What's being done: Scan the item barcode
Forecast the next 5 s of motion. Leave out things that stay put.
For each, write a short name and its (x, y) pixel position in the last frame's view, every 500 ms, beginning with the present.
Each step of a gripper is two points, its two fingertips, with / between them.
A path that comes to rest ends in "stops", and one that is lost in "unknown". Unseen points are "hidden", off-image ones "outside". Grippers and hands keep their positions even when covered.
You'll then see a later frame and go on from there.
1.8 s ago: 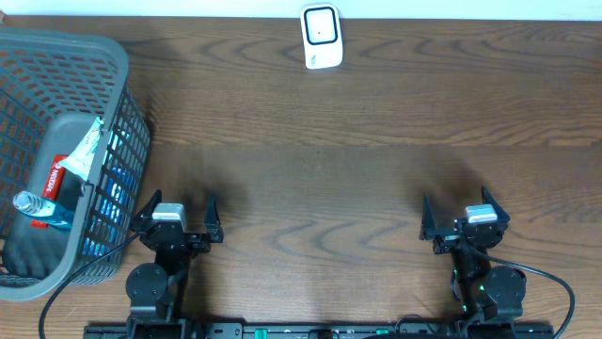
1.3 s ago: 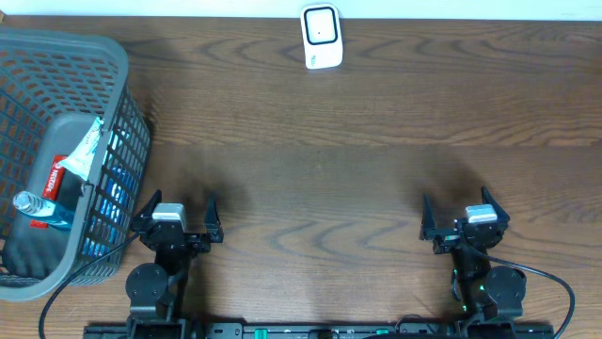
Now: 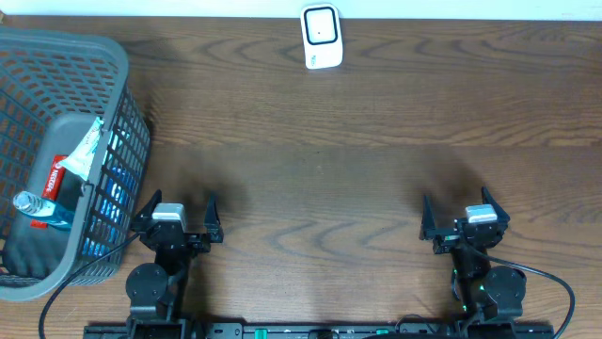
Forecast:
robot's left gripper: (161, 192)/(210, 193) (161, 192)/(210, 193) (161, 192)/(210, 193) (161, 192)/(210, 193) (161, 192)/(210, 193) (162, 193)/(211, 193) (159, 195)/(209, 195) (163, 171)/(215, 175) (189, 164)/(236, 174) (92, 113)/(145, 86) outside/(26, 130)

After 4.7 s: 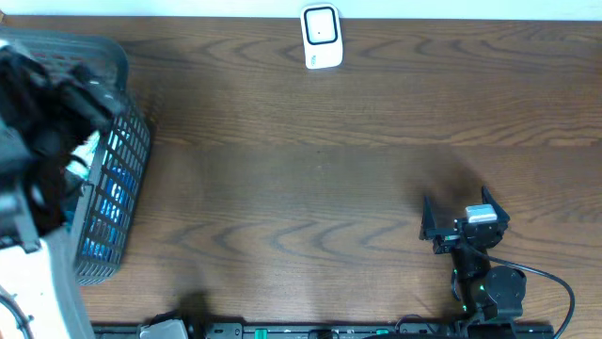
teal mouthwash bottle: hidden (46, 210) (46, 210) (46, 210) (46, 210) (46, 204) (46, 189) (45, 174) (62, 152) (103, 120) (154, 97)
robot's left gripper: (43, 126)/(89, 81) outside outside/(9, 180) (9, 243)/(26, 189) (19, 236)/(37, 187) (40, 227)/(52, 194) (40, 225)/(52, 191) (23, 202)/(33, 164) (30, 166)/(37, 129) (85, 124)/(88, 113) (137, 115)/(143, 103)

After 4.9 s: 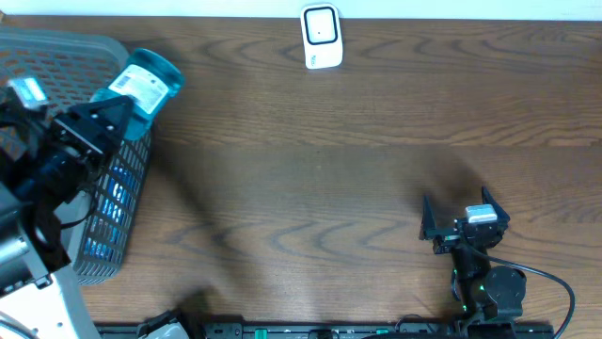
teal mouthwash bottle: (136, 94) (227, 106) (282, 147) (284, 154) (286, 162) (289, 164) (291, 164) stops
robot's left gripper: (124, 116)/(130, 104) (214, 117)/(226, 108) (269, 150)/(284, 144) (269, 159)/(283, 153) (273, 158)/(288, 161) (268, 155)/(284, 165) (266, 152)/(284, 166) (278, 149)/(300, 169) (271, 153)/(299, 177) (246, 133)/(291, 160) (6, 180)/(40, 122)

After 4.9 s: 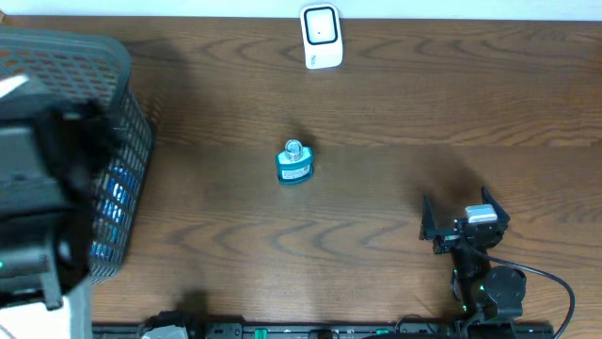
pale mint wipes packet: hidden (85, 152) (85, 152) (84, 148) (82, 137) (87, 121) (246, 91) (376, 137) (378, 174) stops
robot's left gripper: (35, 160)/(84, 112) (25, 180)/(44, 131) (67, 180)/(86, 139) (80, 179)/(98, 141) (96, 167)/(97, 165) (21, 140)/(22, 138) (235, 112)/(238, 111) (353, 143)/(355, 143) (352, 174)/(383, 176) (366, 89)/(418, 100) (49, 101)/(90, 52)

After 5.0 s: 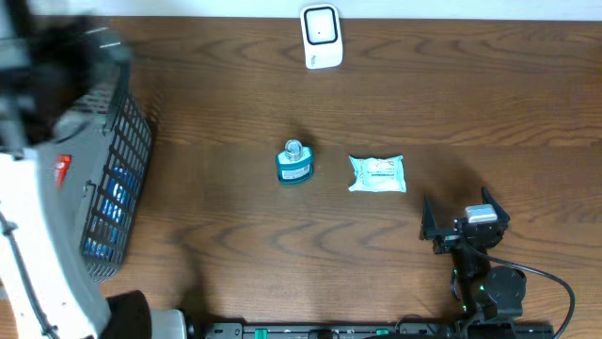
blue Oreo pack: (107, 211) (107, 211) (113, 217) (98, 196) (83, 175) (68, 154) (122, 150) (180, 152) (256, 181) (303, 203) (322, 207)
robot's left gripper: (49, 101)/(90, 52) (72, 212)/(55, 165) (108, 227)/(82, 192) (121, 234)/(95, 202) (110, 224)/(109, 222) (38, 172)/(37, 170) (28, 129)/(27, 127) (175, 149)/(176, 147) (252, 172)/(254, 170) (296, 195)/(296, 193) (312, 197)/(313, 195)

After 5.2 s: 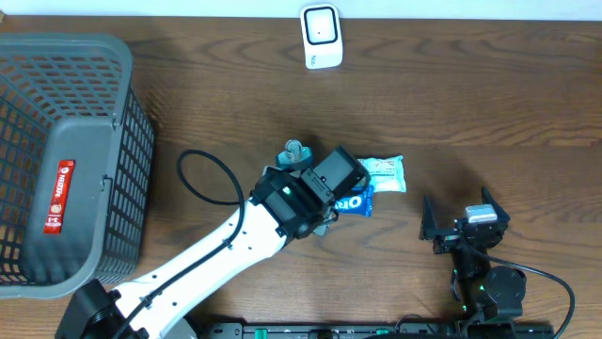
blue Oreo pack: (327, 204) (339, 214) (339, 222) stops
robot's left gripper: (322, 195)/(323, 193) (342, 207)/(343, 205) (341, 218)/(347, 203) (350, 217)/(365, 183) (388, 151)/(434, 129) (175, 54)/(237, 30) (4, 156)/(28, 93) (41, 188)/(45, 142) (55, 197)/(57, 159) (69, 205)/(69, 169) (57, 210)/(57, 176)

